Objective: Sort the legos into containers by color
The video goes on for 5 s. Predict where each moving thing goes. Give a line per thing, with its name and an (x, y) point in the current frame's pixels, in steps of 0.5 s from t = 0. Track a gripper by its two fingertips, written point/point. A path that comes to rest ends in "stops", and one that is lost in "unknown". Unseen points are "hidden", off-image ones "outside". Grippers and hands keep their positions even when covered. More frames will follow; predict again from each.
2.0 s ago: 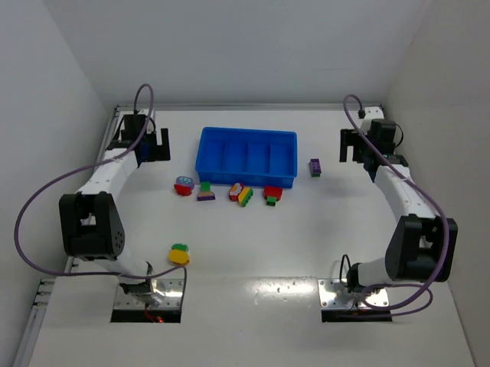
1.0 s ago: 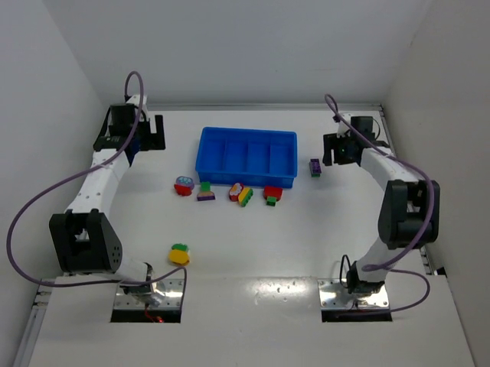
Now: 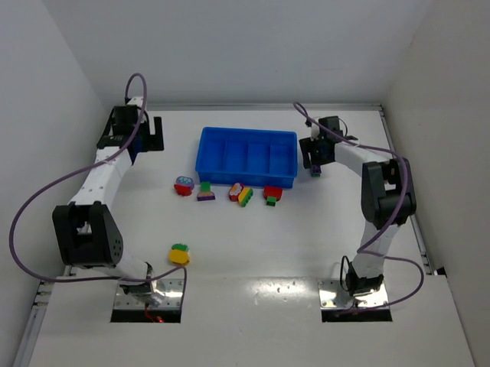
purple rounded lego: (315, 166) (315, 166) (313, 161) (299, 133) (263, 139) (245, 140) (242, 141) (242, 141) (243, 142) (254, 132) (272, 124)
long green lego plate: (315, 170) (315, 170) (313, 165) (296, 137) (258, 142) (240, 145) (238, 145) (237, 145) (238, 146) (239, 154) (234, 157)
robot's left gripper: (130, 144)/(158, 143) (132, 147)/(159, 146) (136, 147)/(163, 147) (174, 152)/(188, 155) (211, 147)/(219, 151) (222, 138)/(230, 143) (233, 140)/(237, 146) (236, 143)/(238, 147) (237, 142)/(238, 145) (238, 144)/(239, 147) (224, 145)/(229, 148)
robot's right gripper: (305, 165)/(321, 161) (307, 167)/(321, 164) (310, 169)/(317, 167) (298, 133)/(302, 132) (260, 139)/(260, 140) (241, 141)/(240, 141) (238, 142)/(237, 143) (239, 143)/(238, 143) (239, 144)/(237, 144) (243, 141)/(242, 142) (268, 126)/(268, 127)

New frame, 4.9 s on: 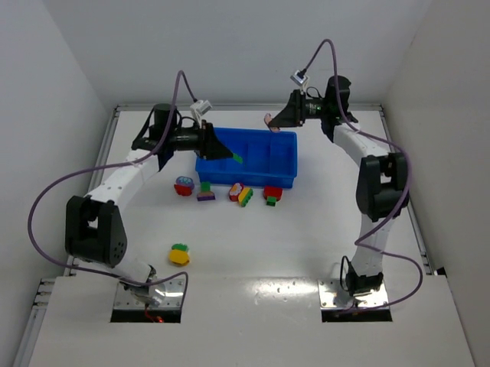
purple rounded lego: (272, 123) (271, 126) (271, 129) (259, 132) (238, 144) (236, 158) stops
long green lego plate: (236, 157) (227, 156) (218, 156) stops
robot's left gripper: (229, 151)/(232, 154) (204, 133)/(213, 135) (204, 145)/(213, 147) (197, 139)/(221, 143) (157, 114)/(184, 111) (164, 129)/(188, 128) (160, 167)/(183, 169) (182, 187)/(199, 194) (194, 190)/(213, 197) (197, 180)/(214, 182) (198, 185)/(214, 185)
robot's right gripper: (268, 125)/(267, 125) (282, 130)/(287, 129) (272, 133)/(278, 132) (259, 133)/(265, 131) (235, 147)/(242, 145) (231, 154)/(243, 151) (229, 144)/(245, 137) (252, 150)/(271, 136) (264, 155)/(283, 142) (267, 154)/(285, 141) (272, 153)/(291, 141)

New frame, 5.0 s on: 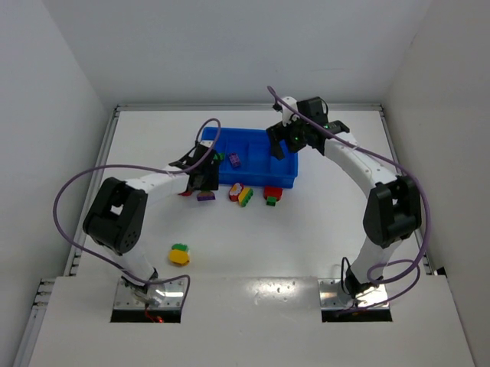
purple curved lego with orange print: (206, 196) (203, 195) (202, 166) (204, 155) (205, 151) (205, 150) (205, 150) (207, 150) (209, 150) (211, 152) (214, 158)
robot's left gripper: (198, 185)/(213, 186) (199, 187)/(208, 187) (197, 157)/(206, 157) (197, 145)/(206, 143) (199, 140)/(208, 138) (200, 141)/(209, 138) (201, 140)/(209, 137) (202, 139)/(211, 136) (206, 141)/(214, 139) (205, 139)/(213, 137) (187, 117)/(196, 114)
robot's right gripper: (272, 153)/(291, 141) (272, 153)/(291, 141) (264, 163)/(281, 151) (234, 148)/(248, 139) (216, 146)/(229, 142) (214, 143)/(223, 140) (213, 147)/(220, 144) (212, 149)/(219, 147) (211, 150)/(216, 148) (211, 149)/(214, 148) (214, 156)/(218, 154)

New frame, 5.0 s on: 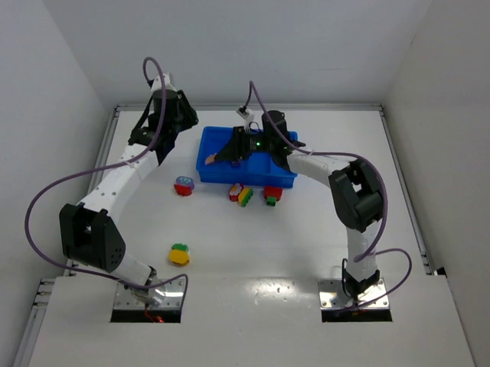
purple curved lego with orange print: (214, 158) (232, 138) (241, 151) stops
small green square lego: hidden hidden (191, 115) (195, 119) (202, 126) (208, 135) (213, 145) (217, 147) stops
small green square lego: hidden hidden (188, 116) (192, 120) (197, 125) (203, 135) (208, 144) (212, 147) (214, 150) (215, 152) (217, 155)
robot's left gripper: (185, 115)/(194, 112) (180, 112)/(190, 109) (182, 113)/(191, 111) (186, 123)/(193, 121) (195, 124)/(199, 123) (201, 134)/(204, 134) (209, 144)/(210, 144) (215, 149)/(216, 149) (216, 150)/(216, 150) (217, 152)/(217, 153) (218, 155)/(218, 155)
robot's right gripper: (215, 157)/(219, 156) (231, 138)/(238, 136) (239, 151)/(246, 148) (236, 155)/(249, 148) (220, 145)/(228, 138) (222, 133)/(227, 132) (223, 139)/(226, 138) (220, 146)/(222, 144) (218, 148)/(218, 147) stops

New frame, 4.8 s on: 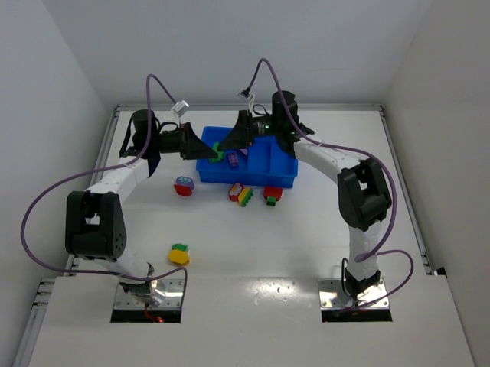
small green square lego: (218, 147) (218, 148) (227, 121) (231, 128) (235, 126) (221, 137) (215, 149) hidden hidden hidden hidden
small green square lego: (217, 154) (217, 156) (217, 166) (211, 150) (211, 160) (209, 167) stops
robot's left gripper: (218, 155)/(218, 155) (218, 157)/(218, 157) (216, 169)/(218, 169) (207, 146)/(213, 146) (206, 148)/(222, 147) (164, 123)/(186, 116) (158, 137)/(178, 128) (161, 146)/(182, 146) (169, 199)/(177, 219) (179, 233)/(174, 258) (186, 234)/(178, 260)
robot's right gripper: (218, 148)/(218, 146) (219, 147)/(219, 146) (228, 119)/(229, 118) (231, 129)/(233, 128) (237, 126)/(239, 124) (219, 136)/(222, 133) (215, 148)/(219, 145) (210, 160)/(222, 150) (224, 144)/(238, 127) (255, 157)/(270, 142) (268, 150)/(284, 136)

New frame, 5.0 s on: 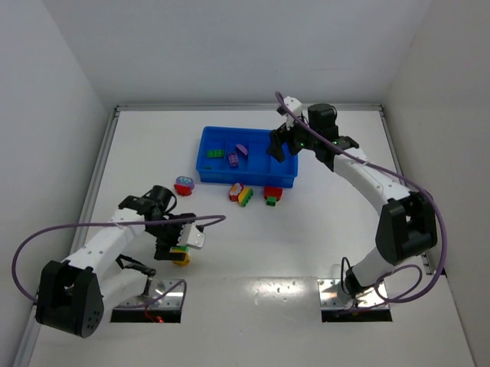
yellow rounded lego: (178, 257) (178, 257) (181, 253) (187, 239) (208, 198) (224, 169) (227, 166) (227, 164) (228, 162) (230, 161) (232, 161)
green lego brick: (180, 248) (180, 248) hidden hidden hidden (216, 165) (219, 161) (219, 159) (220, 157) stops
robot's left gripper: (185, 234)/(177, 260) (187, 235)/(179, 260) (183, 244)/(173, 268) (184, 243)/(181, 252) (209, 187)/(211, 195) (224, 168)/(225, 173) (226, 168)/(227, 173) (227, 167)/(227, 171) (228, 166)/(228, 171) (230, 164)/(231, 174) (227, 157)/(228, 163)
robot's right gripper: (267, 150)/(283, 136) (274, 148)/(290, 134) (273, 150)/(289, 137) (273, 151)/(289, 138) (263, 159)/(272, 146) (255, 157)/(257, 149) (240, 162)/(240, 157) (231, 164)/(230, 157) (229, 166)/(228, 163) (231, 164)/(231, 160) (234, 165)/(234, 161)

